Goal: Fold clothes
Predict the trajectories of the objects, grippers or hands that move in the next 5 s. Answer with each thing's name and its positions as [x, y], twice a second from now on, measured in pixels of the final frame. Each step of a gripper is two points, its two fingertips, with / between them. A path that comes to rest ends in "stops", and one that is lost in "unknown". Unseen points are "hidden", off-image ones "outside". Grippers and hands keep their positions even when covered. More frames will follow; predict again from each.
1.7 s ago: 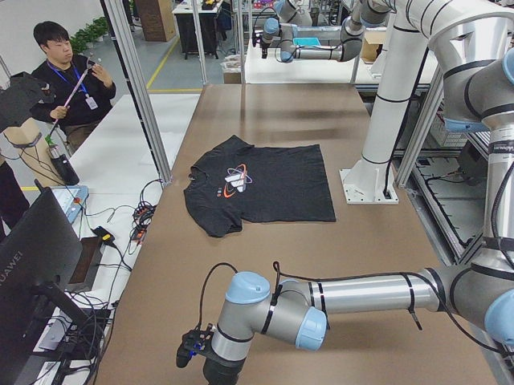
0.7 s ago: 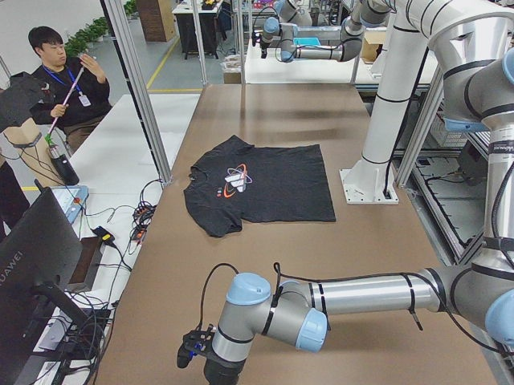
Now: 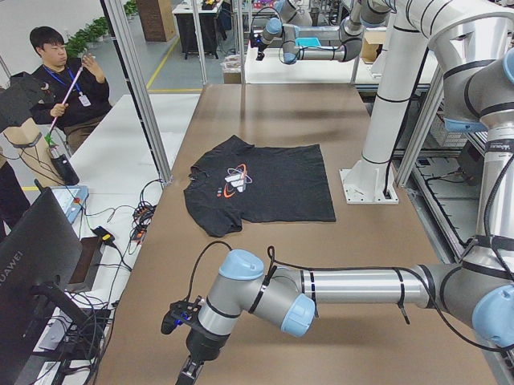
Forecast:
left gripper: outside outside [159, 348]/[164, 352] [156, 294]/[161, 298] [181, 265]/[186, 268] [201, 242]/[206, 244] [204, 240]/[210, 242] [208, 238]/[214, 241] [211, 237]/[217, 239] stops
right gripper: [257, 60]/[261, 60] [256, 63]/[261, 63] [254, 67]/[259, 67] [244, 91]/[249, 90] [242, 106]/[247, 106] [241, 119]/[246, 118] stops

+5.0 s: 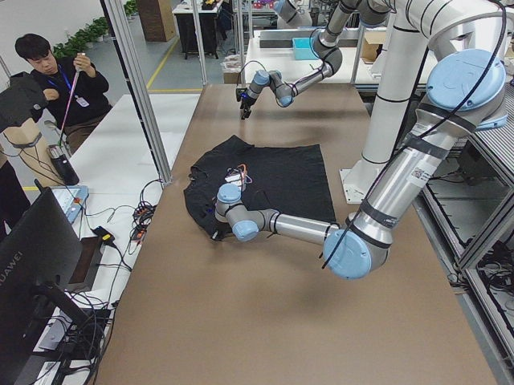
left gripper: [213, 238]/[215, 240] [211, 230]/[214, 232] [211, 220]/[213, 221] [221, 184]/[223, 185] [226, 178]/[228, 179] [230, 176]/[233, 176] [226, 171]/[230, 173] [225, 172]/[229, 173] [225, 172]/[229, 174] stops
right gripper: [241, 119]/[246, 118] [241, 119]/[246, 118] [241, 119]/[246, 118] [241, 119]/[246, 119] [241, 120]/[246, 119] [242, 121]/[247, 120] [236, 125]/[241, 126] [227, 134]/[231, 135] stops

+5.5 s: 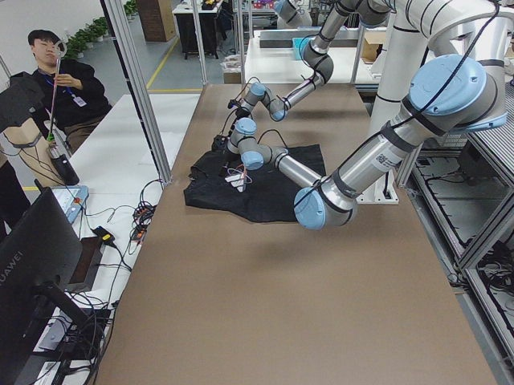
left gripper: [219, 175]/[223, 176] [217, 179]/[221, 180] [215, 182]/[219, 183] [214, 184]/[218, 185] [217, 190]/[221, 192] [247, 197]/[251, 198] [277, 203]/[282, 204] [305, 209]/[310, 211] [316, 214]/[322, 216] [327, 218]/[333, 220] [337, 223]/[344, 225]
right gripper: [231, 135]/[233, 136] [232, 140]/[234, 140] [234, 148]/[237, 148] [240, 160]/[243, 161] [243, 155]/[247, 156] [260, 150]/[264, 151] [278, 146]/[281, 147] [294, 142]/[297, 143] [299, 141]/[302, 142] [304, 140]/[308, 141] [309, 139]/[313, 140]

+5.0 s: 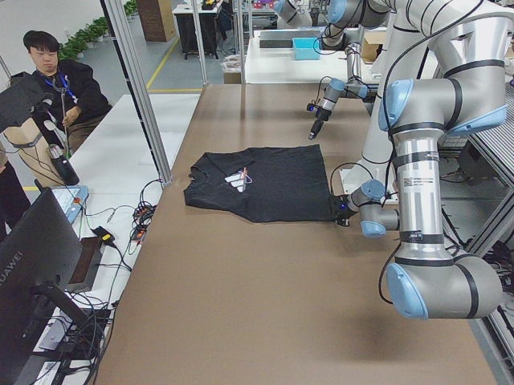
black T-shirt: [263, 184] [263, 184] [263, 184] [262, 183] [262, 183] [262, 182] [261, 180] [260, 177] [259, 173] [275, 174] [290, 177]
left gripper: [337, 223]/[345, 225] [337, 223]/[344, 225] [337, 222]/[343, 225] [336, 218]/[341, 220] [335, 213]/[340, 214] [334, 207]/[338, 209] [330, 196]/[333, 198] [325, 183]/[328, 185] [320, 170]/[322, 172] [324, 175]/[326, 176] [321, 184]/[323, 185]
right gripper: [309, 139]/[313, 140] [311, 142]/[314, 143] [312, 145]/[315, 146] [314, 144]/[317, 145] [315, 143]/[318, 143] [317, 141]/[319, 142] [318, 134]/[321, 134] [320, 124]/[322, 124] [322, 115]/[324, 115] [327, 110]/[330, 110] [327, 110]/[329, 110]

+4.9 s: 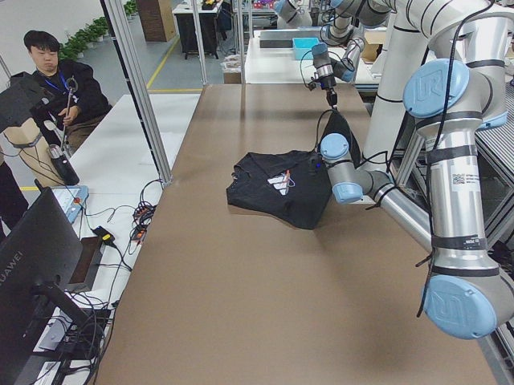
black T-shirt: [293, 176] [279, 178] [274, 181] [270, 183] [267, 185] stops
left gripper: [331, 184]/[333, 186] [288, 182]/[291, 183] [266, 188]/[269, 190] [248, 196]/[252, 198] [231, 205]/[235, 206] [226, 213]/[231, 215] [229, 223]/[234, 224] [261, 233]/[266, 235] [282, 239]/[286, 241] [283, 236]/[288, 238] [284, 233]/[289, 235]
right gripper: [333, 109]/[336, 109] [305, 114]/[307, 114] [290, 121]/[292, 121] [278, 128]/[280, 128] [265, 136]/[268, 136] [261, 138]/[264, 138] stops

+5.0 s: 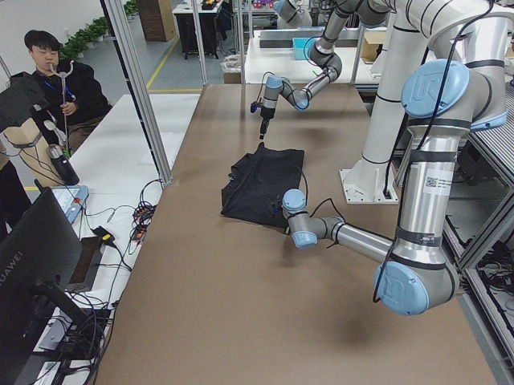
black T-shirt: [265, 187] [265, 187] [265, 187] [264, 187] [259, 187] [251, 187] [237, 183] [235, 184] [233, 188] stops
left gripper: [284, 233]/[289, 235] [282, 235]/[287, 236] [281, 232]/[284, 233] [277, 229]/[280, 230] [262, 228]/[264, 229] [236, 220]/[238, 221] [191, 195]/[193, 196] [181, 193]/[185, 195] [170, 201]/[175, 204] [172, 206]/[177, 209] [173, 212]/[178, 214]
right gripper: [259, 139]/[263, 139] [260, 140]/[263, 140] [261, 141]/[264, 141] [261, 142]/[264, 142] [262, 142]/[265, 142] [262, 142]/[265, 142] [263, 143]/[266, 143] [264, 145]/[267, 145] [264, 148]/[268, 148] [264, 154]/[269, 154] [264, 160]/[271, 160]

